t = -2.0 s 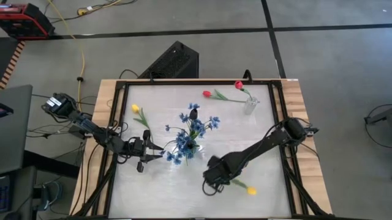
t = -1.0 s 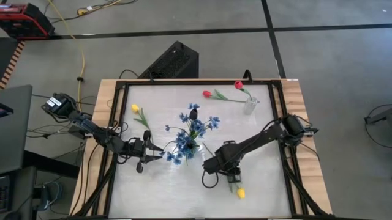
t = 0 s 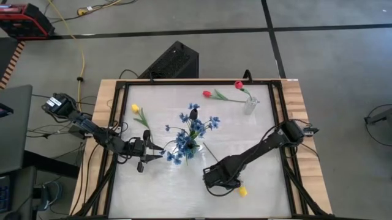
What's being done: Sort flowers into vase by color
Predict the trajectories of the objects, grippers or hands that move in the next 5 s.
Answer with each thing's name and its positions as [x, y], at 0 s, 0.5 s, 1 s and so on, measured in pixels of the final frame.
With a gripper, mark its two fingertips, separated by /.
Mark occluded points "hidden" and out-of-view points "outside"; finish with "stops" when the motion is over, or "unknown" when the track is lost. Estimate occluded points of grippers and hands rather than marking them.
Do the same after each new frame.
yellow tulip: [228, 174] [228, 174] [223, 178] [229, 174] [235, 170] [249, 120] [267, 88] [271, 80] [270, 79] [266, 82] [260, 87]
robot's right gripper: [225, 167]/[217, 170] [227, 167]/[221, 170] [225, 174]/[224, 175] [230, 181]/[230, 181] [235, 172]/[235, 172] [245, 121]/[245, 121] [263, 92]/[263, 92] [265, 85]/[265, 85] [264, 84]/[264, 83] [260, 87]/[261, 86] [256, 91]/[257, 90]

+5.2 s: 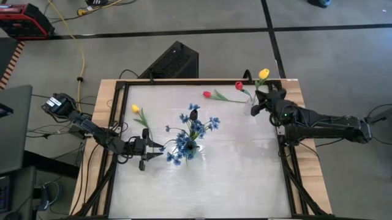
yellow tulip: [257, 88] [254, 92] [250, 95] stops
robot's right gripper: [255, 91]/[256, 91] [251, 95]/[256, 92] [254, 102]/[260, 99] [243, 125]/[246, 122] [248, 119]/[250, 117] [261, 90]/[265, 90] [254, 80]/[257, 81] [243, 85]/[246, 86] [232, 92]/[235, 92] [228, 98]/[231, 97] [229, 102]/[231, 100]

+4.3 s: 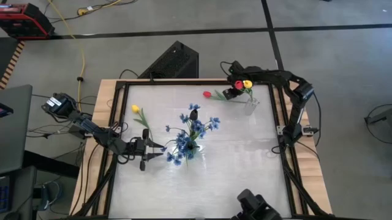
red tulip: [221, 98] [221, 98] [221, 98] [222, 98] [223, 98] [219, 81] [240, 42] [261, 58] [273, 67] [273, 68] [269, 70]
robot's right gripper: [229, 98]/[231, 96] [229, 100]/[231, 98] [230, 101]/[232, 99] [228, 103]/[230, 100] [230, 102]/[230, 102] [223, 85]/[223, 85] [238, 50]/[238, 50] [259, 67]/[259, 67] [265, 77]/[265, 77] stops

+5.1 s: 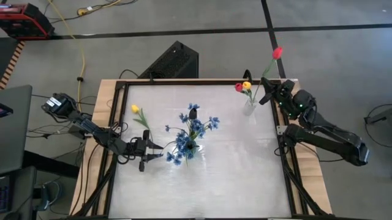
red tulip: [268, 70] [265, 75] [263, 80] [264, 83] [265, 86] stops
yellow tulip: [145, 125] [145, 125] [145, 125] [145, 125] [145, 125] [145, 125] [145, 125] [145, 125] [151, 122] [161, 109] [169, 86]
robot's left gripper: [164, 149]/[163, 155] [164, 149]/[163, 155] [164, 149]/[163, 155] [164, 149]/[163, 155] [168, 147]/[169, 152] [147, 117]/[151, 121] [143, 132]/[148, 133] [150, 133]/[154, 134] [153, 135]/[155, 135] [162, 119]/[162, 119] [166, 87]/[166, 87]
robot's right gripper: [262, 78]/[262, 78] [258, 82]/[259, 82] [257, 92]/[263, 89] [259, 112]/[263, 109] [251, 125]/[252, 120] [241, 136]/[242, 130] [234, 146]/[234, 139] [233, 148]/[233, 140] [231, 147]/[231, 140] [228, 150]/[228, 143] [223, 144]/[223, 136]

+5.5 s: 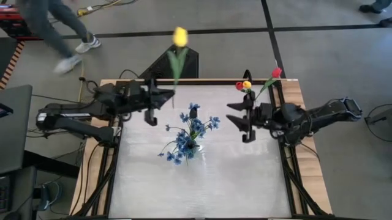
yellow tulip: [177, 63] [215, 79] [228, 85] [229, 89] [232, 89] [236, 90] [248, 88] [260, 85] [269, 81] stops
robot's left gripper: [173, 91]/[173, 91] [205, 101]/[205, 101] [209, 103]/[209, 103] [209, 104]/[209, 104] [208, 104]/[208, 104] [202, 94]/[203, 98] [175, 102]/[176, 107] [170, 122]/[171, 126] [170, 128]/[170, 132] [170, 131]/[170, 136] [170, 131]/[170, 136]
robot's right gripper: [227, 116]/[227, 105] [210, 115]/[212, 104] [211, 111]/[213, 101] [211, 107]/[214, 99] [212, 105]/[213, 100] [216, 100]/[216, 100] [247, 102]/[247, 102] [255, 99]/[255, 99] [259, 88]/[259, 88] [259, 86]/[260, 86] [256, 90]/[257, 89]

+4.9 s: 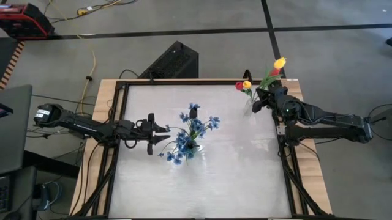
yellow tulip: [266, 81] [268, 85] [268, 93] [271, 95] [269, 99] [269, 100] [268, 92] stops
robot's left gripper: [170, 131]/[170, 136] [170, 132]/[170, 136] [170, 132]/[170, 136] [170, 132]/[170, 136] [170, 133]/[170, 137] [170, 133]/[170, 137] [170, 134]/[170, 139] [170, 134]/[170, 139] [170, 134]/[170, 138] [168, 128]/[168, 132] [160, 125]/[160, 129]
robot's right gripper: [256, 89]/[257, 89] [255, 92]/[259, 90] [255, 103]/[259, 100] [256, 108]/[260, 106] [253, 126]/[255, 124] [250, 136]/[251, 134] [239, 138]/[239, 134] [234, 139]/[234, 136] [235, 136]/[235, 134] [237, 128]/[237, 128] [238, 123]/[238, 123]

